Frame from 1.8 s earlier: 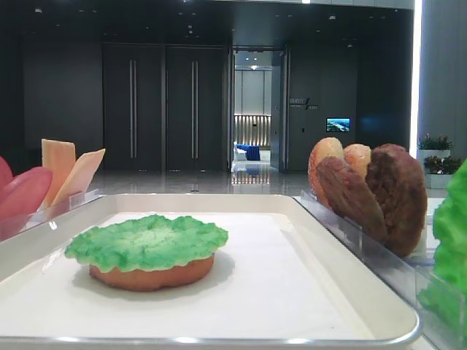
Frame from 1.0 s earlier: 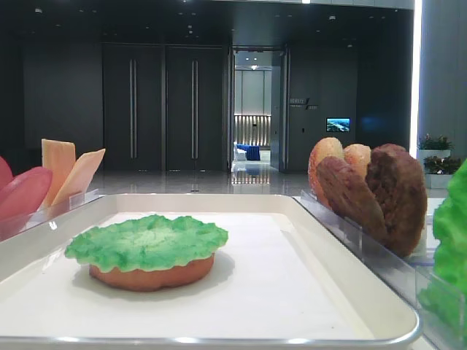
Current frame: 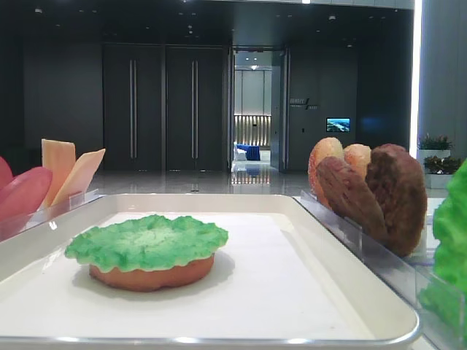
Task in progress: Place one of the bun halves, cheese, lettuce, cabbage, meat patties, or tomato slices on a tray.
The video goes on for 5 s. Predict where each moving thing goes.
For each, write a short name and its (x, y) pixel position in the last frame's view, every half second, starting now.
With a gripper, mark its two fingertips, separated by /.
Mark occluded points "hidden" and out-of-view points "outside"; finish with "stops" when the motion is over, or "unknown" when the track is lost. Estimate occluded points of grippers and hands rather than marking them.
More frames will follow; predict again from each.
red tomato slice: (18, 203) (18, 203) (18, 203) (18, 203) (18, 203) (18, 203) (18, 203) (13, 197) (53, 159) (102, 125) (179, 110)
robot's left gripper: outside outside outside outside (7, 117)/(68, 114) (8, 145)/(70, 144) (5, 200)/(64, 202) (12, 198)/(19, 199) (46, 127)/(53, 127) (92, 127)/(100, 127) (181, 115)/(188, 113)

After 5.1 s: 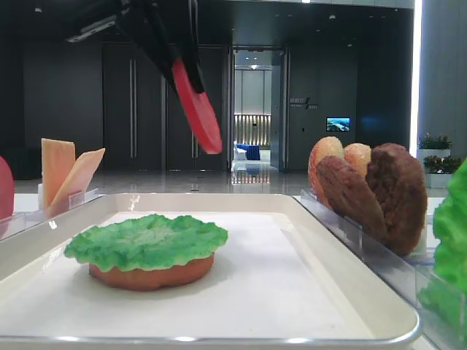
red tomato slice: (197, 106) (182, 130) (169, 138) (175, 181) (176, 194) (175, 197) (161, 211) (147, 225) (138, 234) stops
robot's left gripper: (193, 110)/(199, 108) (181, 129)/(187, 126) (166, 139)/(172, 135) (173, 183)/(180, 179) (176, 196)/(182, 192) (173, 197)/(179, 193) (161, 204)/(178, 195) (90, 236)/(148, 213) (65, 134)/(128, 116) (70, 55)/(128, 41) outside

